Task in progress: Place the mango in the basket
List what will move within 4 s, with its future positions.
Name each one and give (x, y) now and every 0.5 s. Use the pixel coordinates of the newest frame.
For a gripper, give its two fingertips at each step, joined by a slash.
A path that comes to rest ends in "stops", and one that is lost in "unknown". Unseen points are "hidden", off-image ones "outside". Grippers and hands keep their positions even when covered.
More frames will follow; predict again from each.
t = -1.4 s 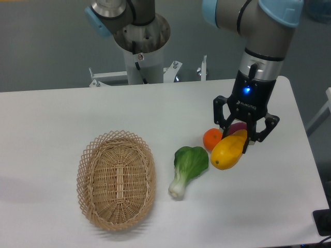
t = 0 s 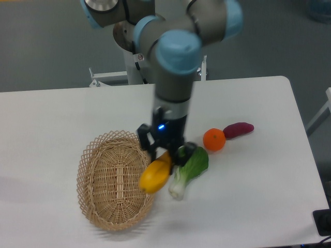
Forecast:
yellow mango: (157, 172) (136, 178) (115, 184) stops
gripper: (171, 171)/(156, 164) (136, 180)/(124, 173) (126, 185)/(115, 178) (123, 183)/(113, 176) (126, 185)/(113, 175) (131, 188)/(109, 172) (180, 184)/(150, 171) (233, 156)/(201, 138) (255, 139)/(224, 120)

